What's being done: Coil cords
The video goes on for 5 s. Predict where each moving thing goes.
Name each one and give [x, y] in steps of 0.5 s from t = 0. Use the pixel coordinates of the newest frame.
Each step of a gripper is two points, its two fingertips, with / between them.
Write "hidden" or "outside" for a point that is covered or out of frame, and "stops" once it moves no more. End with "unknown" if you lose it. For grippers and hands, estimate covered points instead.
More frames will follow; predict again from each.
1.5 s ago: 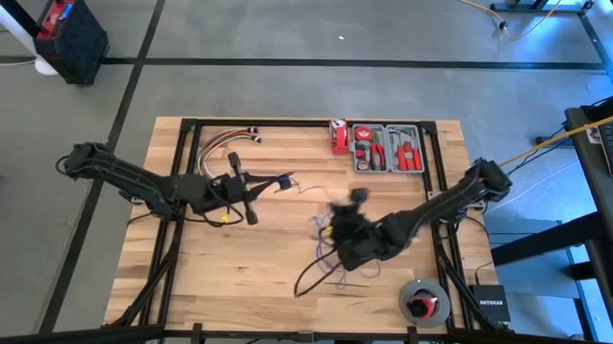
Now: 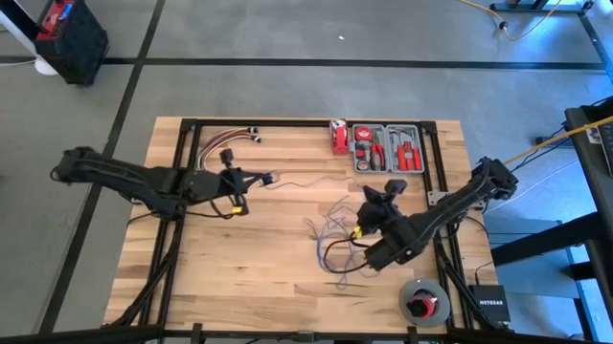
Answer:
robot's right gripper: [364, 186]/[364, 186] [381, 196]/[381, 196] [358, 210]/[361, 206] [326, 211]/[331, 203] [301, 206]/[305, 198] [296, 209]/[299, 200] [294, 211]/[297, 202] [279, 208]/[282, 200] [269, 210]/[272, 202] [268, 206]/[269, 204] [254, 222]/[254, 222]

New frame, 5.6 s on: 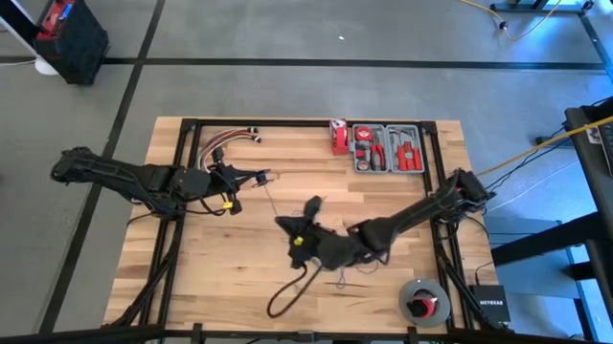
black wire spool: [262, 178] [267, 184] [271, 174] [267, 174] [270, 178] [272, 161] [267, 158] [266, 172] [269, 175] [271, 176] [272, 180]
robot's left gripper: [256, 173]/[256, 173] [260, 181]/[260, 181] [265, 161]/[265, 161] [261, 165]/[261, 166] [260, 178]/[260, 179] [265, 157]/[265, 158] [261, 150]/[261, 150] [260, 169]/[260, 169] [265, 182]/[266, 183] [271, 192]/[271, 192] [274, 177]/[274, 177]
robot's right gripper: [274, 220]/[274, 220] [307, 214]/[307, 213] [271, 255]/[271, 255] [303, 236]/[303, 236] [325, 220]/[326, 220] [285, 254]/[285, 254] [303, 248]/[303, 248] [350, 210]/[350, 210] [328, 225]/[328, 224] [322, 229]/[322, 228] [322, 228]/[322, 228]

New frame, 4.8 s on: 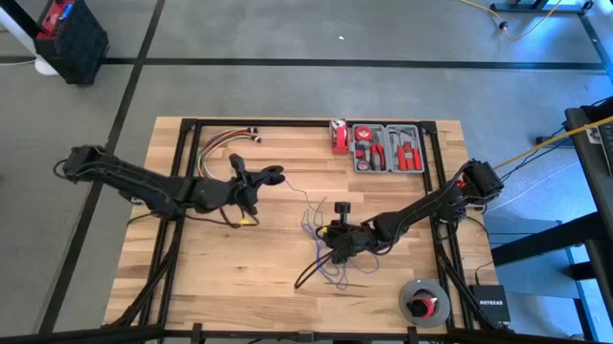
black wire spool: [273, 176] [271, 187] [271, 193] [276, 205] [278, 209] stops
robot's left gripper: [270, 174]/[270, 174] [274, 191]/[273, 191] [271, 194]/[271, 196] [274, 209]/[273, 218] [273, 218]/[272, 226] [252, 193]/[252, 201] [242, 189]/[242, 197] [231, 190]/[231, 198] [235, 192]/[235, 199] stops
robot's right gripper: [322, 228]/[322, 228] [322, 225]/[322, 225] [322, 225]/[322, 224] [322, 228]/[322, 221] [319, 227]/[320, 219] [344, 196]/[345, 189] [365, 189]/[366, 182] [382, 189]/[383, 182] stops

